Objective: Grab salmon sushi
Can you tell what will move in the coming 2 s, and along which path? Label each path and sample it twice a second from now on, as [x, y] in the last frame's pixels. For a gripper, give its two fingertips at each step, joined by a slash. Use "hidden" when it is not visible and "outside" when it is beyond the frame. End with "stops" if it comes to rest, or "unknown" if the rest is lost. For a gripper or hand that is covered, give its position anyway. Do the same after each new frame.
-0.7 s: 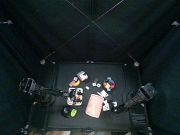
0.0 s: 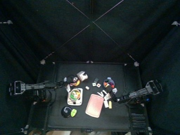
left gripper: [76, 79]/[78, 83] [73, 79]/[76, 83] [73, 79]/[76, 84] stops

